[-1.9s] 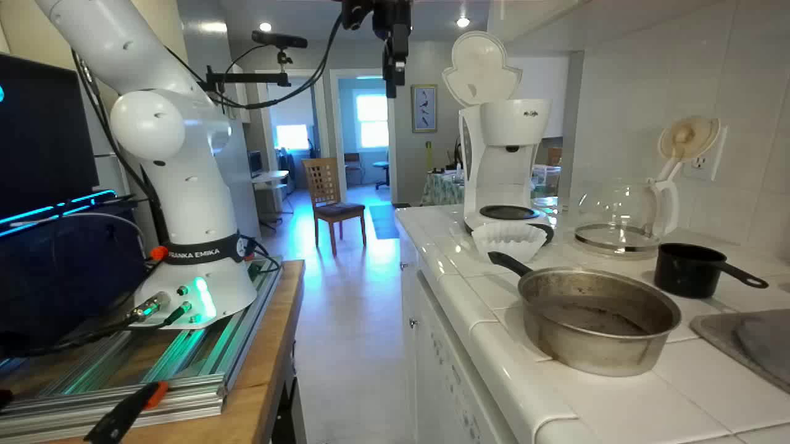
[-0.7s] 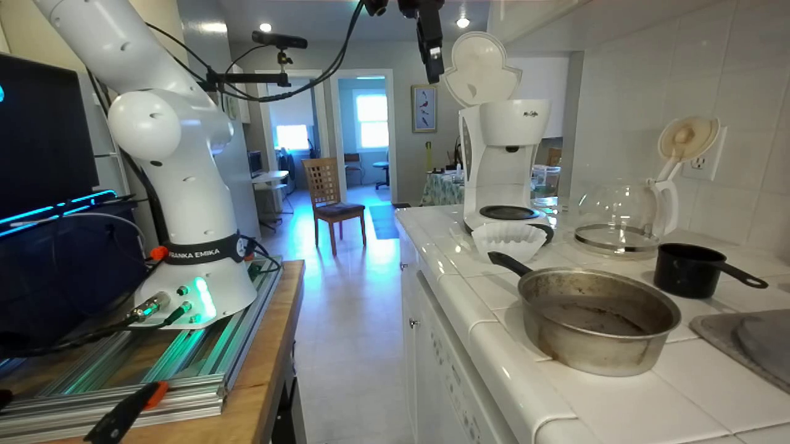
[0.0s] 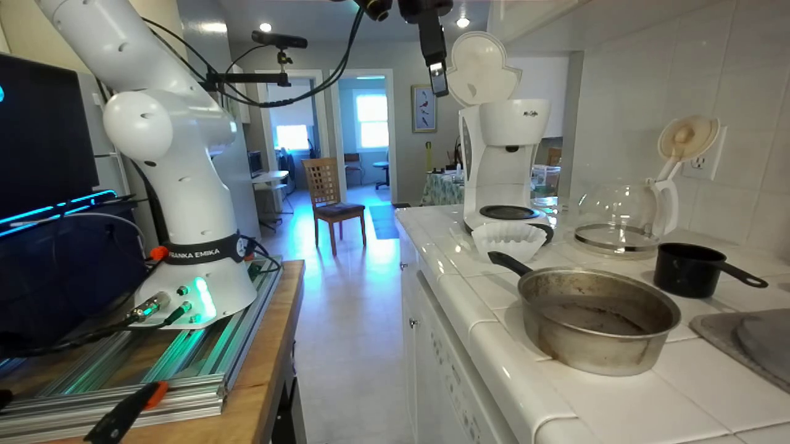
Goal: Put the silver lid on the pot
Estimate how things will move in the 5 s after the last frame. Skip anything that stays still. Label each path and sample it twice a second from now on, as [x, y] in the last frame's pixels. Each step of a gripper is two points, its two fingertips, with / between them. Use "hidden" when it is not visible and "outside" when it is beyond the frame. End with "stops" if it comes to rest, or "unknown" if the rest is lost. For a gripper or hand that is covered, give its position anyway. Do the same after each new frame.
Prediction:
gripper: [442, 92]/[444, 96] [441, 93]/[444, 97] [457, 90]/[468, 92] [489, 103]/[494, 104] [523, 128]/[512, 129] [527, 134]/[514, 135] [529, 135]/[517, 135] [557, 134]/[544, 135] [632, 161]/[595, 160] [665, 176]/[615, 172] [697, 175]/[639, 172]

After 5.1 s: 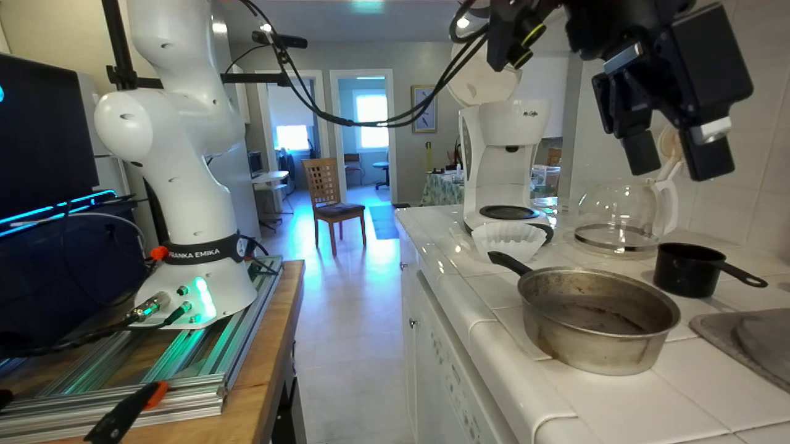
gripper: [713, 177]/[650, 174] [758, 190]/[686, 176] outside/[721, 197] outside/[756, 221] outside/[763, 240] outside/[769, 243] outside outside outside outside outside

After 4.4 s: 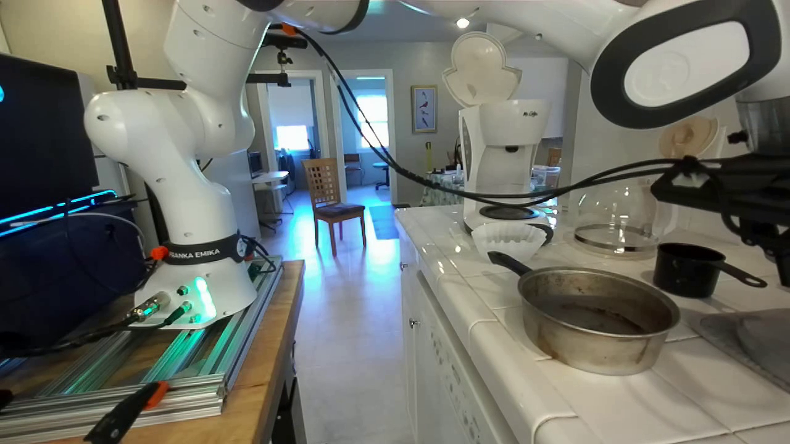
silver lid with black knob: [775, 343] [775, 343] [775, 343] [774, 343] [773, 339] [777, 318] [781, 297] [773, 284] [752, 279] [722, 274] [675, 267]
gripper: outside outside outside outside outside outside outside outside outside/[789, 243] [747, 242]/[726, 236] [686, 236]/[670, 230]

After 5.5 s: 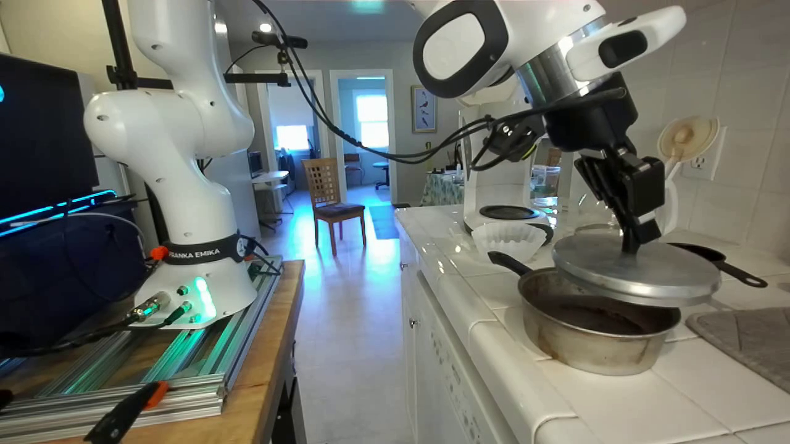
silver lid with black knob: [636, 265] [617, 272] [600, 279] [596, 285] [597, 287] [597, 291] stops
gripper: [649, 239]/[637, 233] [626, 249]/[616, 242] [613, 254]/[603, 247] [608, 260]/[599, 253] [609, 261]/[600, 254] [608, 265]/[599, 257] [608, 268]/[599, 260] [618, 271]/[597, 254] [632, 262]/[596, 237] [621, 268]/[600, 253] [609, 271]/[600, 263]

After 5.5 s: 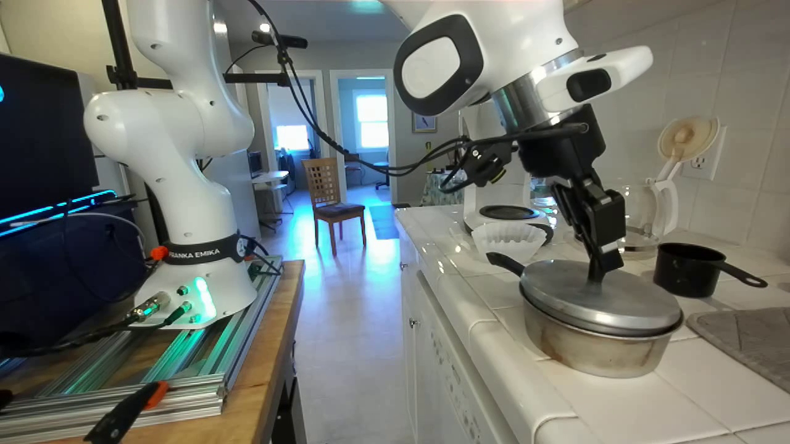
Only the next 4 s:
silver lid with black knob: [600, 295] [618, 291] [622, 290] [619, 288] [616, 290] [610, 294] stops
gripper: [611, 268]/[601, 261] [631, 260]/[620, 253] [631, 260]/[620, 254] [628, 259]/[617, 252] [625, 262]/[615, 255] [618, 266]/[608, 259] [622, 270]/[604, 257] [625, 263]/[592, 238] [597, 265]/[574, 242]

